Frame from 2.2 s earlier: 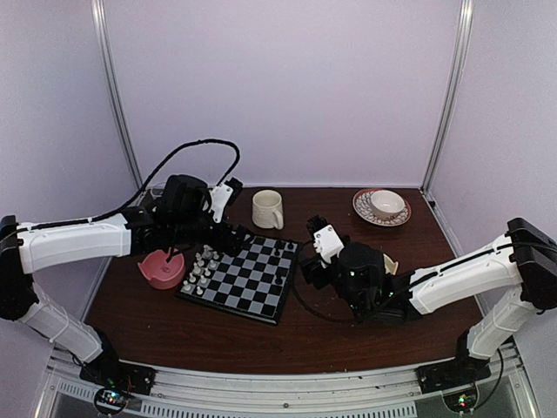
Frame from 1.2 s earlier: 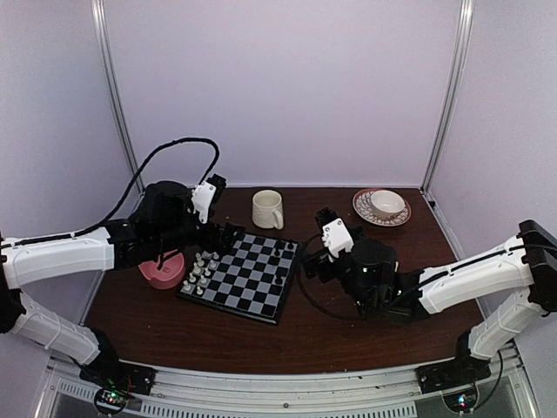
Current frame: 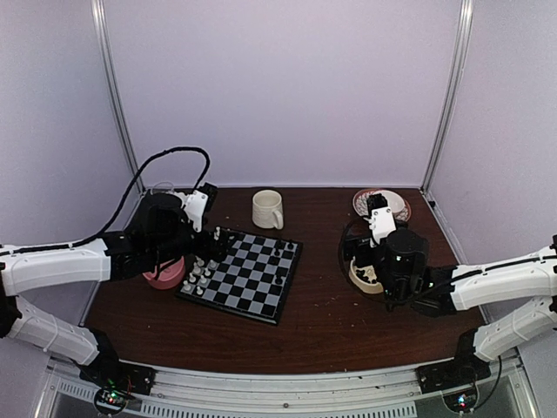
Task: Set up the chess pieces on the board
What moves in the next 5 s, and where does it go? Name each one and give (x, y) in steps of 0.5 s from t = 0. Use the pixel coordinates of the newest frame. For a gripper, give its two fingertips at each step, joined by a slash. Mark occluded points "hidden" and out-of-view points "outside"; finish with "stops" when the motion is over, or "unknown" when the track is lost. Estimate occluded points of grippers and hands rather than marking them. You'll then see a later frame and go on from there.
robot's left gripper: (208, 221)/(238, 235) (211, 221)/(241, 235) (213, 225)/(243, 239) (213, 224)/(243, 238) (214, 226)/(244, 241) (215, 226)/(245, 241) (215, 227)/(245, 243) stops
robot's right gripper: (345, 227)/(384, 219) (346, 228)/(384, 219) (377, 215)/(401, 216) (381, 241)/(398, 241) (360, 259)/(372, 258) (358, 268)/(368, 267) (358, 269)/(362, 269) (368, 257)/(369, 257) (366, 257)/(372, 257) (373, 264)/(382, 263) (371, 263)/(381, 262)

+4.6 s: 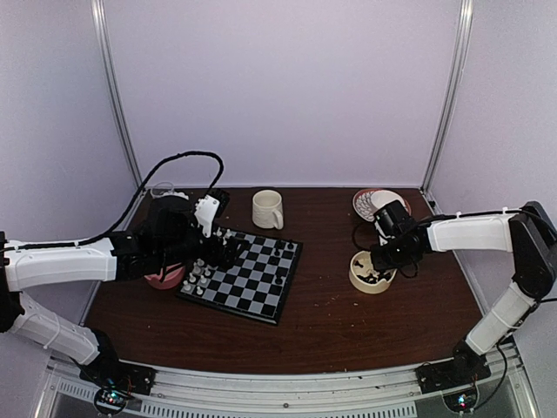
robot's right gripper: (374, 262)/(384, 261) (370, 263)/(377, 262) (372, 260)/(374, 259) (371, 261)/(380, 260) (370, 268)/(377, 267) (376, 261)/(376, 261) (374, 259)/(382, 258) (360, 263)/(368, 263) (355, 264)/(365, 264) (370, 261)/(381, 259) (361, 262)/(373, 261)

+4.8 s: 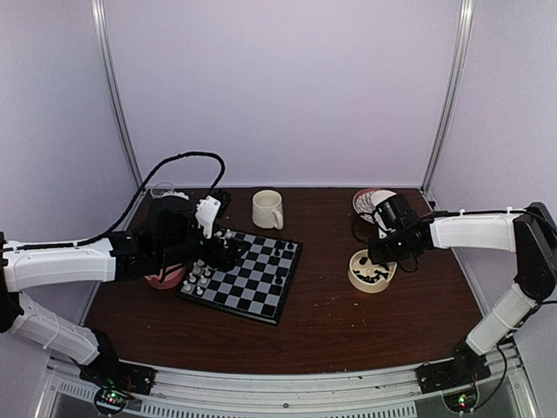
robot's left gripper: (220, 228)/(249, 245) (221, 228)/(249, 245) (221, 228)/(249, 245) (221, 228)/(250, 246) (221, 228)/(250, 246) (221, 229)/(250, 247) (221, 230)/(249, 248) (230, 233)/(254, 246) (240, 241)/(253, 245) (248, 258)/(256, 257) (257, 268)/(263, 266)
robot's right gripper: (369, 255)/(380, 254) (356, 261)/(368, 259) (350, 260)/(364, 259) (355, 261)/(361, 260) (360, 259)/(368, 258) (352, 260)/(363, 259) (357, 258)/(361, 258) (332, 255)/(336, 252) (287, 270)/(290, 265) (264, 273)/(267, 268) (263, 271)/(266, 265)

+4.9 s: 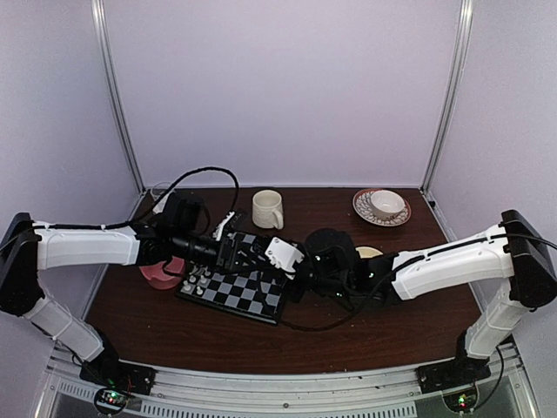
black chess piece: hidden hidden hidden hidden (251, 262) (264, 254) (278, 246) hidden hidden (287, 251) (288, 252)
robot's left gripper: (256, 268)/(262, 265) (261, 268)/(264, 266) (262, 267)/(264, 266) (262, 267)/(263, 266) (249, 262)/(250, 263) (261, 250)/(263, 250) (281, 239)/(282, 240) (287, 241)/(289, 242) (287, 247)/(288, 249) stops
robot's right gripper: (263, 270)/(266, 264) (261, 275)/(264, 270) (261, 274)/(264, 269) (261, 275)/(265, 268) (265, 280)/(284, 250) (316, 244)/(343, 230) (339, 237)/(368, 230) (344, 234)/(372, 228) stops

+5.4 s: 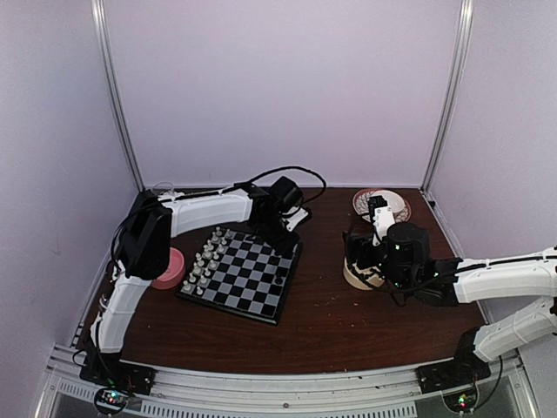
robot's left gripper: (286, 248)/(292, 253) (279, 235)/(287, 242) (225, 241)/(238, 251) (218, 227)/(236, 240) (213, 225)/(241, 244) (209, 224)/(241, 242) (209, 224)/(241, 242) (211, 228)/(243, 246) stops
robot's right gripper: (344, 234)/(372, 228) (343, 234)/(371, 229) (348, 231)/(378, 226) (347, 228)/(380, 224) (348, 225)/(385, 223) (361, 223)/(390, 220) (377, 243)/(392, 242) (372, 253)/(381, 252) (372, 259)/(382, 258) (375, 262)/(382, 261) (372, 260)/(377, 259)

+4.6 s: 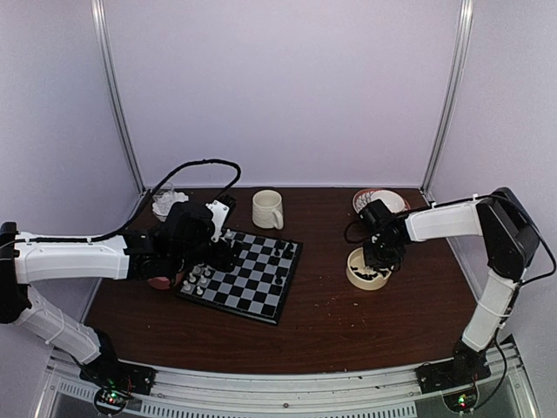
black chess pawn: hidden hidden hidden (346, 235) (337, 231) (334, 230) (332, 230) (331, 229) (330, 230) (328, 232) (319, 242)
robot's left gripper: (211, 228)/(243, 246) (213, 229)/(244, 246) (235, 236)/(258, 253) (268, 239)/(290, 254) (305, 233)/(320, 245) (322, 231)/(332, 241) (325, 232)/(333, 240) (329, 231)/(334, 237) (330, 234)/(331, 235) (328, 241)/(329, 243) (317, 251)/(319, 252)
robot's right gripper: (375, 260)/(380, 260) (372, 256)/(377, 256) (362, 243)/(366, 244) (342, 227)/(345, 229) (334, 222)/(336, 224) (331, 221)/(333, 222) (328, 222)/(330, 223) (325, 224)/(327, 226) (325, 223)/(327, 224) (333, 218)/(344, 220) (359, 218)/(378, 215)

